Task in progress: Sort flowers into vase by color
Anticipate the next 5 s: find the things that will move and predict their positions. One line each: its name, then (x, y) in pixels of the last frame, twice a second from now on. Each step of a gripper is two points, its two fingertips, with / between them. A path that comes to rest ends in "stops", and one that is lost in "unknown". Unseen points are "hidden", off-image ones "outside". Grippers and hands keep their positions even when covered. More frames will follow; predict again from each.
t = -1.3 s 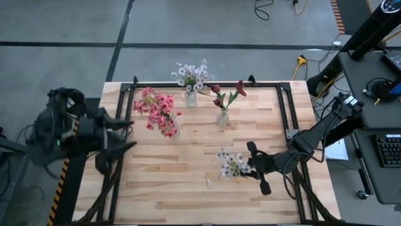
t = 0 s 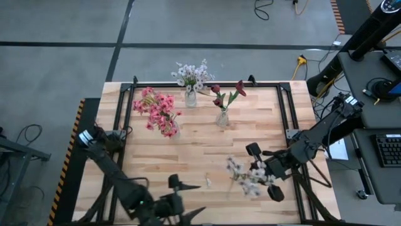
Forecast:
white flower bouquet: (247, 177) (243, 177) (240, 176) (236, 174) (232, 164) (232, 155) (239, 151) (240, 152) (242, 151) (233, 132) (209, 104)
robot's left gripper: (200, 189)/(204, 208) (221, 176)/(227, 193) (223, 179)/(227, 190) (221, 183)/(221, 183) (214, 172)/(214, 172) (213, 164)/(213, 164) (216, 162)/(216, 162) (216, 161)/(216, 161) (212, 164)/(216, 173) (180, 160)/(185, 173) (155, 140)/(161, 151)
robot's right gripper: (239, 183)/(239, 182) (238, 195)/(238, 194) (231, 194)/(231, 193) (224, 183)/(224, 181) (229, 181)/(226, 171) (235, 172)/(233, 160) (221, 167)/(220, 155) (220, 162)/(220, 157) (222, 158)/(222, 158) (217, 138)/(217, 138) (198, 111)/(199, 111)

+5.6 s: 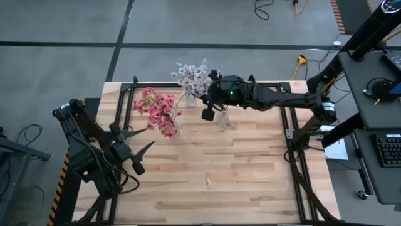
white flower bouquet: (195, 84) (206, 80) (211, 77) (212, 76) (212, 77) (212, 78) (211, 79) (211, 80) (211, 80) (214, 80) (221, 81)
robot's left gripper: (148, 130)/(155, 141) (130, 98)/(138, 109) (114, 69)/(119, 77) (131, 79)/(133, 84) (142, 69)/(142, 70) (140, 52)/(140, 52) (147, 57)/(147, 57) (158, 56)/(158, 56) (155, 51)/(155, 51) (155, 59)/(155, 59) (159, 84)/(159, 84)
robot's right gripper: (192, 95)/(192, 94) (200, 90)/(200, 90) (203, 90)/(203, 90) (201, 85)/(201, 85) (201, 87)/(201, 86) (202, 88)/(202, 88) (202, 89)/(202, 89) (202, 90)/(202, 89) (202, 90)/(202, 89) (204, 91)/(204, 91) (212, 89)/(212, 89)

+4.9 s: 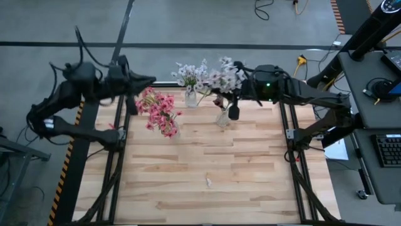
white flower bouquet: (223, 80) (212, 84) (204, 86) (196, 88) (191, 87) (192, 81) stops
robot's left gripper: (157, 79)/(157, 79) (158, 98)/(158, 98) (158, 104)/(158, 104) (155, 104)/(155, 104) (152, 103)/(152, 103) (153, 103)/(153, 103) (161, 107)/(161, 107) stops
robot's right gripper: (210, 91)/(210, 90) (203, 95)/(203, 94) (189, 103)/(189, 103) (186, 96)/(186, 96) (188, 96)/(188, 95) (189, 85)/(189, 84) stops

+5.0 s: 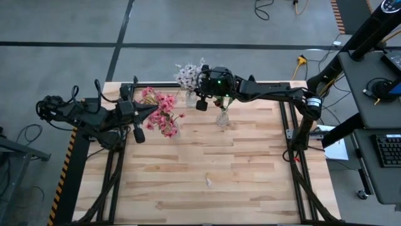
white flower bouquet: (191, 79) (191, 79) (191, 78) (191, 76) (192, 73) (192, 73) (196, 69) (212, 54) (227, 33) (230, 29) (225, 44)
robot's right gripper: (187, 87)/(187, 87) (187, 87)/(187, 87) (186, 86)/(187, 85) (188, 82)/(188, 82) (188, 81)/(188, 81) (188, 82)/(188, 81) (189, 77)/(189, 76) (197, 68)/(197, 68) (214, 38)/(214, 38) (219, 40)/(219, 39) (216, 54)/(216, 54)

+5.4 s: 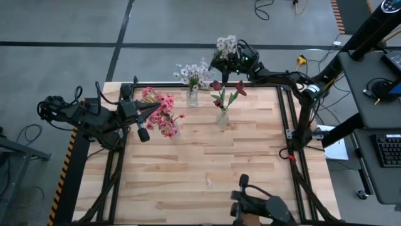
white flower bouquet: (224, 51) (223, 56) (220, 59) (218, 62) (216, 63) (215, 67) (217, 58) (219, 40) (228, 20) (231, 17) (235, 25)
glass vase with white flowers: (193, 83) (193, 83) (193, 83) (194, 87) (195, 95) (200, 103) (201, 105) stops
robot's left gripper: (161, 104)/(161, 104) (161, 104)/(161, 104) (161, 104)/(161, 104) (161, 104)/(161, 104) (161, 104)/(161, 104) (161, 104)/(161, 104) (163, 106)/(163, 106) (173, 109)/(176, 116) (183, 130)/(187, 141) (200, 157)/(202, 168) (205, 155)/(209, 164)
robot's right gripper: (211, 63)/(211, 63) (207, 70)/(207, 69) (204, 73)/(204, 73) (203, 78)/(203, 77) (204, 82)/(204, 81) (205, 87)/(205, 87) (206, 86)/(206, 86) (208, 64)/(208, 64) (219, 35)/(219, 35) (217, 38)/(217, 38) (224, 53)/(224, 53)

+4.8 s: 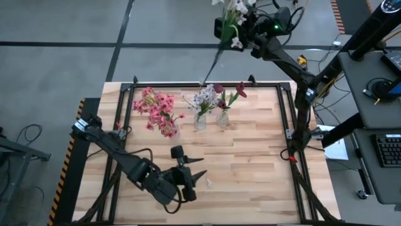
white flower bouquet: (231, 23) (241, 28) (237, 28) (237, 30) (237, 32) (238, 32) (239, 30) (238, 31) (236, 32) stops
robot's left gripper: (203, 159)/(206, 169) (202, 158)/(208, 166) (202, 157)/(209, 161) (202, 140)/(209, 143) (198, 131)/(206, 134) (196, 127)/(207, 130) (195, 125)/(208, 128) (195, 123)/(207, 125) (195, 121)/(207, 122) stops
robot's right gripper: (220, 47)/(219, 47) (230, 56)/(230, 55) (229, 54)/(228, 54) (229, 58)/(228, 58) stops

